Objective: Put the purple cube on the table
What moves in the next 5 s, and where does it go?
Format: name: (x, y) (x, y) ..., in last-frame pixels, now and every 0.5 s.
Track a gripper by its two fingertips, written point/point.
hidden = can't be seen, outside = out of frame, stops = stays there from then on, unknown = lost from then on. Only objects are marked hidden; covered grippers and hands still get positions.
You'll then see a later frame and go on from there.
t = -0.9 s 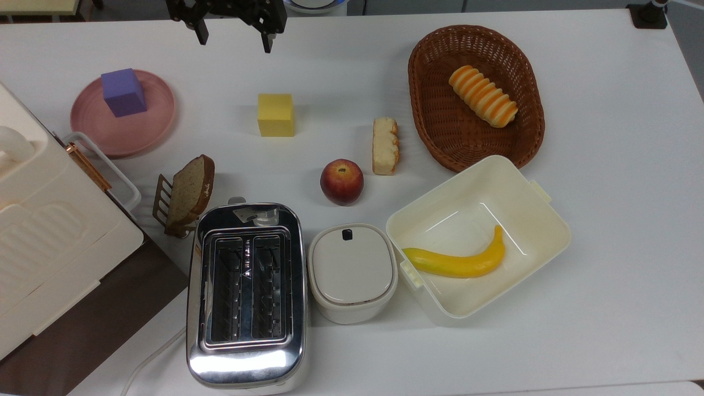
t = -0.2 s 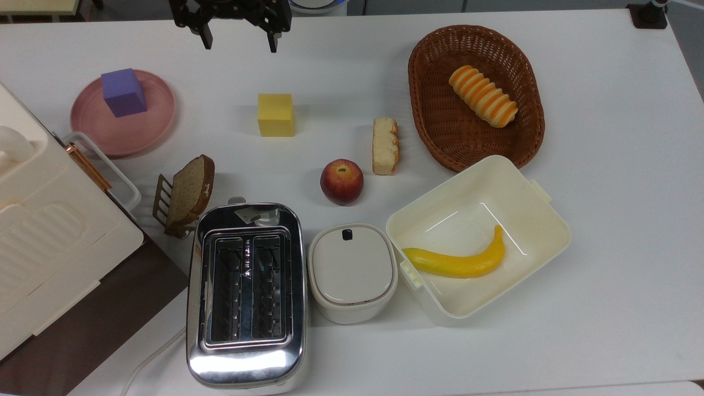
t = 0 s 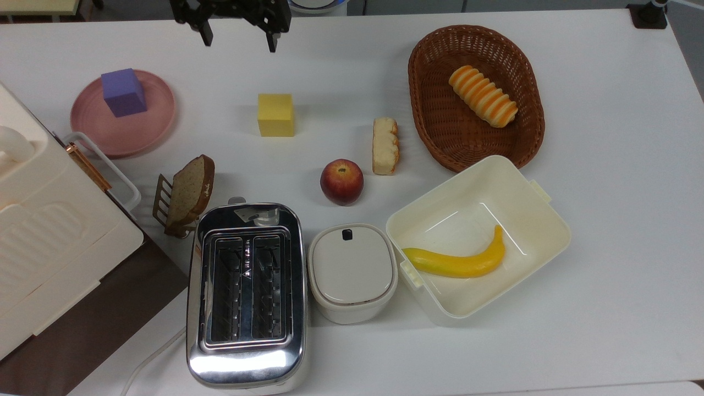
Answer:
purple cube: (123, 92) (123, 92) (123, 92) (123, 92) (123, 93) (122, 94) (118, 95) (153, 109) (205, 126) (223, 141) (221, 155)
gripper: (212, 41)/(270, 46) (123, 9)/(165, 29) (99, 69)/(136, 93) (89, 66)/(121, 93) (102, 64)/(118, 97) (119, 78)/(136, 111) (123, 89)/(133, 110) (148, 99)/(166, 117) (199, 116)/(223, 131) (226, 124)/(253, 136) (226, 121)/(271, 139)

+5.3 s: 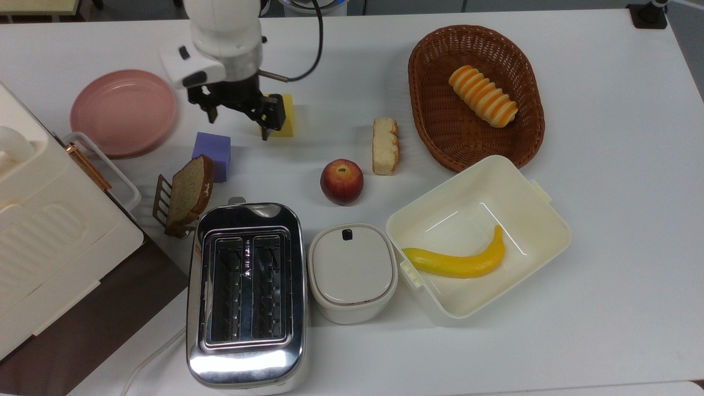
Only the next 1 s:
gripper: (214, 121)/(263, 137) (186, 81)/(239, 98) (222, 61)/(280, 74)

